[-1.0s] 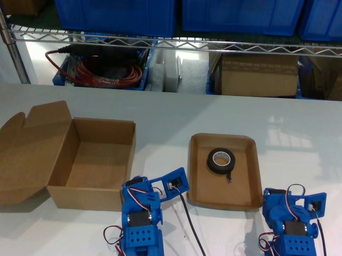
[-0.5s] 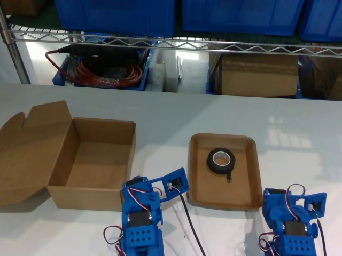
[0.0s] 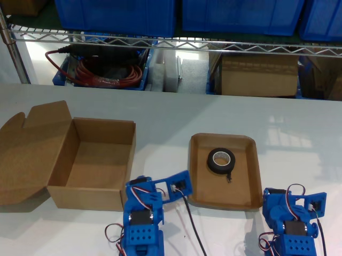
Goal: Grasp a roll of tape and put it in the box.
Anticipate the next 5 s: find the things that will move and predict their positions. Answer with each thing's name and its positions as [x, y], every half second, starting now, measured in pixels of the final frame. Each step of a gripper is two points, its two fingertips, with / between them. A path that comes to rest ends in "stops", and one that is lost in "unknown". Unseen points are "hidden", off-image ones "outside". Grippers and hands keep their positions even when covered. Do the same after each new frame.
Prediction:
black tape roll: [221, 161] [221, 161] [221, 161] [221, 161] [221, 161] [221, 161] [221, 168] hidden hidden hidden hidden
left gripper: [146, 197]/[142, 198] [190, 160]/[183, 158] [218, 158]/[203, 152] [224, 162]/[206, 154] [225, 167]/[205, 157] [222, 167]/[204, 159] [221, 169]/[212, 164] [203, 154]/[195, 151] [184, 144]/[175, 142] [158, 151]/[146, 151] [132, 157]/[117, 161]

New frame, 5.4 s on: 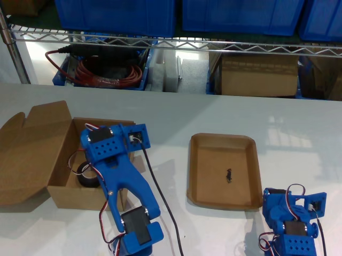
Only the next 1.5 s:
left gripper: [111, 163]/[93, 168] [128, 179]/[115, 182] [145, 195]/[137, 196] [156, 204]/[151, 204]

